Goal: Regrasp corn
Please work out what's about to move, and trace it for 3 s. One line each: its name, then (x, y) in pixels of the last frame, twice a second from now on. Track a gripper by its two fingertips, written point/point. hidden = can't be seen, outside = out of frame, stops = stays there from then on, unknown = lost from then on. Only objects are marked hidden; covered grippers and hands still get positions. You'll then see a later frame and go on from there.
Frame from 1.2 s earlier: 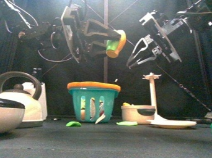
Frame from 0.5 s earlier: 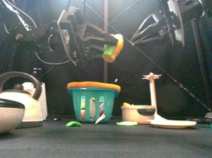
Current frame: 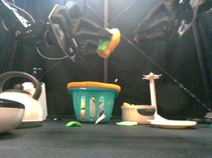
yellow toy corn with green husk: (109, 43) (102, 34) (101, 32) (106, 34) (107, 34) (107, 34) (108, 41)
left gripper: (112, 35)/(108, 49) (104, 22)/(108, 41) (102, 18)/(108, 40) (107, 20)/(111, 42) (107, 20)/(112, 42) (108, 20)/(112, 42) (108, 27)/(114, 52)
right gripper: (135, 33)/(136, 40) (130, 24)/(128, 34) (120, 18)/(117, 32) (108, 16)/(109, 30) (104, 24)/(108, 35) (103, 28)/(107, 36) (103, 38)/(107, 44)

